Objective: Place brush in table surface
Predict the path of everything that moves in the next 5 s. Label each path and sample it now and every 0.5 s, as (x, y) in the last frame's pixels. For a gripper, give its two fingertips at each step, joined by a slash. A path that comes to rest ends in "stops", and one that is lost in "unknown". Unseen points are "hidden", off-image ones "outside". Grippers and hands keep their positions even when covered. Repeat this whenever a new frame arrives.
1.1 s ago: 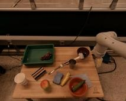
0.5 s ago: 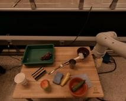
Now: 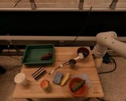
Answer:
robot's right gripper: (96, 67)/(90, 56) (96, 67)/(90, 56) (96, 67)/(90, 56) (93, 64)/(87, 53) (88, 60)/(82, 50) (84, 61)/(78, 51) (84, 62)/(78, 52) (84, 62)/(79, 53) (83, 61)/(79, 55) (82, 57)/(81, 57) (82, 55)/(82, 54)

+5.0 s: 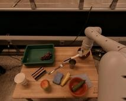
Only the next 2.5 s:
white brush with black grip: (74, 57) (73, 52) (71, 48) (69, 50) (68, 53) (66, 56)
robot's right gripper: (82, 55)/(82, 54) (81, 50)/(80, 50) (79, 45)/(79, 45) (76, 46)/(76, 46) (75, 51)/(74, 50) (73, 53)/(72, 52)

